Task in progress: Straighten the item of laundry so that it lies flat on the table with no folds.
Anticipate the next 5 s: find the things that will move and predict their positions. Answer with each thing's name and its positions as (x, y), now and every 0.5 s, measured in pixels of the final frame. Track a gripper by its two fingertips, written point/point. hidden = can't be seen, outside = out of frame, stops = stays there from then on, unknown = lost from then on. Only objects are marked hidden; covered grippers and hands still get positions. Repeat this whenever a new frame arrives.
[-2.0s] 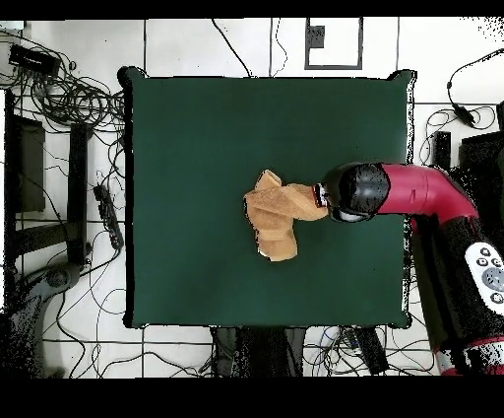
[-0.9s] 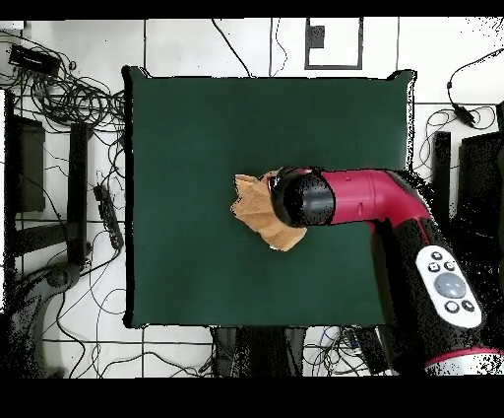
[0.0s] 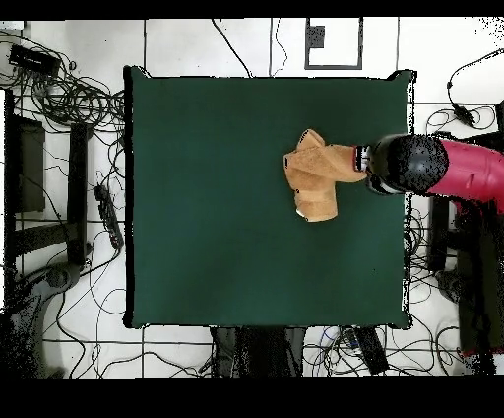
tan towel: (318, 172) (331, 168) (348, 164) (365, 158) (373, 149) (358, 147) (329, 140) (300, 136) (285, 138) (284, 148) (286, 159)
gripper: (375, 155)/(375, 155) (388, 156)/(388, 156) (400, 152)/(400, 152) (421, 135)/(421, 135) (421, 126)/(421, 126) (388, 129)/(388, 129) (317, 118)/(317, 118) (253, 140)/(253, 140) (224, 163)/(224, 163) (238, 181)/(238, 181) (252, 174)/(252, 174)

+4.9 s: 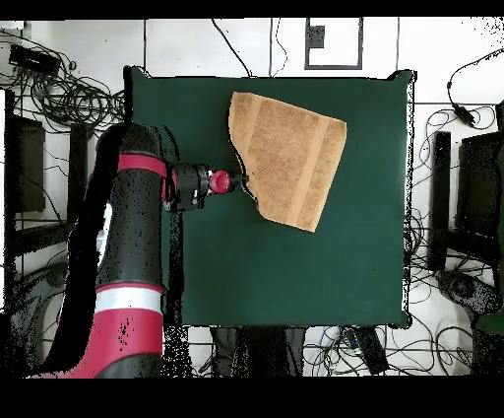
tan towel: (287, 159) (283, 159) (283, 159) (283, 159) (281, 159) (280, 159) (280, 160) (278, 159) (277, 158) stops
gripper: (249, 178)/(249, 178) (254, 176)/(254, 176) (256, 178)/(256, 178) (253, 175)/(253, 175) (242, 167)/(242, 167) (229, 171)/(229, 171) (225, 193)/(225, 193) (218, 185)/(218, 185) (210, 176)/(210, 176) (204, 172)/(213, 179) (203, 170)/(212, 177)

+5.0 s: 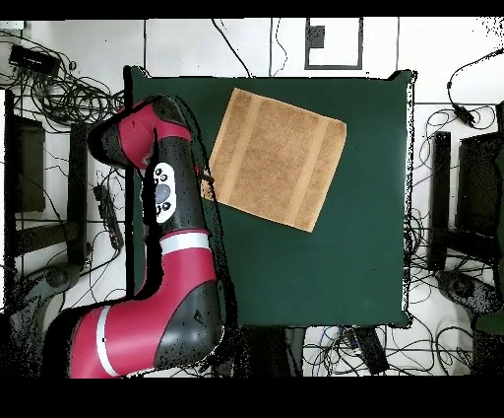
gripper: (203, 170)/(212, 177) (204, 167)/(213, 174) (212, 149)/(223, 157) (236, 134)/(249, 143) (255, 131)/(269, 139) (277, 137)/(277, 137) (283, 150)/(283, 150) (285, 169)/(285, 169) (283, 181)/(283, 181) (289, 184)/(289, 184) (295, 186)/(295, 186)

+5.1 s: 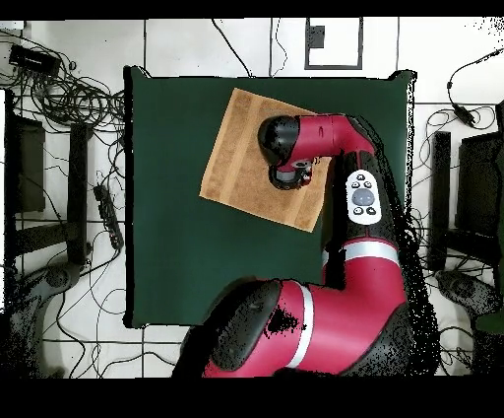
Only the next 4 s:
tan towel: (274, 159) (275, 160) (277, 160) (283, 162) (292, 168) stops
gripper: (296, 187)/(296, 187) (297, 189)/(297, 189) (299, 189)/(299, 189) (308, 189)/(308, 189) (337, 197)/(337, 197) (345, 195)/(345, 195) (349, 156)/(349, 156) (357, 130)/(357, 130) (353, 124)/(353, 124)

